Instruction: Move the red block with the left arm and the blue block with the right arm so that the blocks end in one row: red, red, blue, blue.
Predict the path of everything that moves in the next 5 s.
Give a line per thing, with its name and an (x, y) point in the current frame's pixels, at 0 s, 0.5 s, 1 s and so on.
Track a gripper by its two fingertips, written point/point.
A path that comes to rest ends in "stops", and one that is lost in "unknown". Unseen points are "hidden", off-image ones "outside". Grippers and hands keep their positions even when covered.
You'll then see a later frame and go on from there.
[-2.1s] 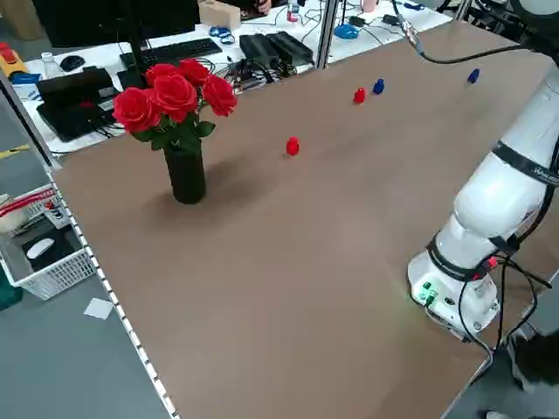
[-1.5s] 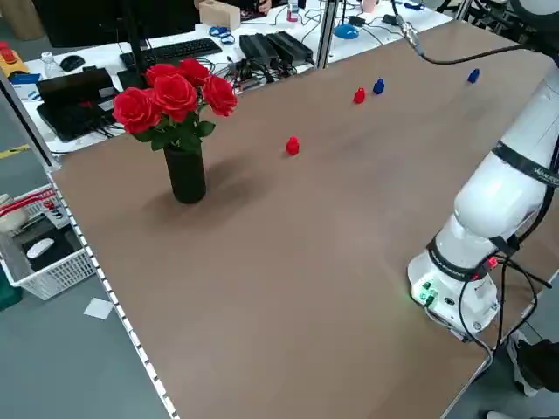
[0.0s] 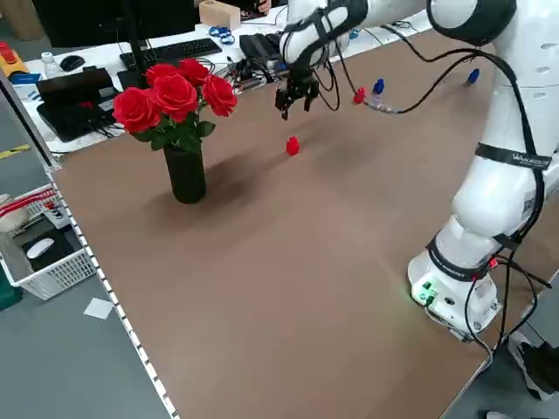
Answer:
small red block: (293, 146) (293, 146) (293, 146) (295, 143) (296, 140) (299, 136) (305, 129) (312, 122) (318, 116) (324, 111) (330, 107)
small blue block: (473, 76) (473, 76) (473, 76) (473, 76) (473, 76) (472, 76) (465, 76) (458, 75) (450, 75) (441, 76) (432, 76)
left gripper: (285, 119)/(307, 110) (287, 129)/(303, 123) (289, 140)/(299, 137) (291, 140)/(300, 137) (293, 137)/(302, 134) (296, 133)/(304, 130) (302, 126)/(311, 123) (308, 119)/(317, 116) (314, 113)/(323, 110) (320, 108)/(329, 106) (326, 104)/(335, 101)
right gripper: outside outside (473, 69)/(482, 72) (473, 69)/(482, 72) (473, 69)/(482, 72) (471, 69)/(480, 72) (464, 69)/(472, 72) (456, 70)/(465, 72) (448, 70)/(457, 73) (438, 71)/(447, 73) (429, 71)/(438, 74)

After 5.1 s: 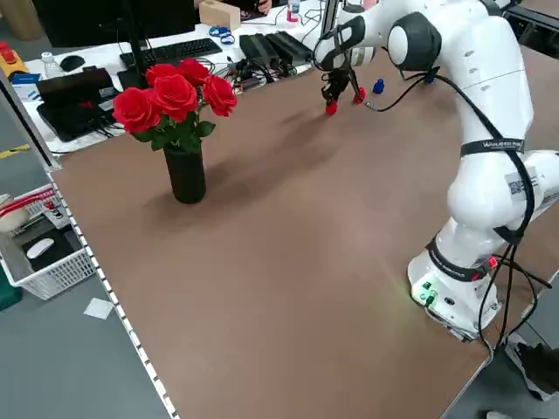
small blue block: (430, 76) (420, 76) (413, 77) (408, 79) (405, 79) (402, 80) stops
left gripper: (328, 103)/(336, 100) (333, 101)/(342, 99) (336, 100)/(345, 98) (336, 100)/(345, 98) (334, 97)/(345, 93) (333, 94)/(345, 88) (329, 84)/(344, 77) (317, 45)/(337, 41) outside outside outside
right gripper: (427, 72)/(436, 74) (418, 72)/(427, 75) (410, 73)/(419, 76) (405, 74)/(414, 77) (403, 74)/(412, 77) (400, 74)/(410, 77) (398, 74)/(408, 77) (398, 76)/(408, 80) (404, 59)/(418, 61) (411, 42)/(428, 41) outside

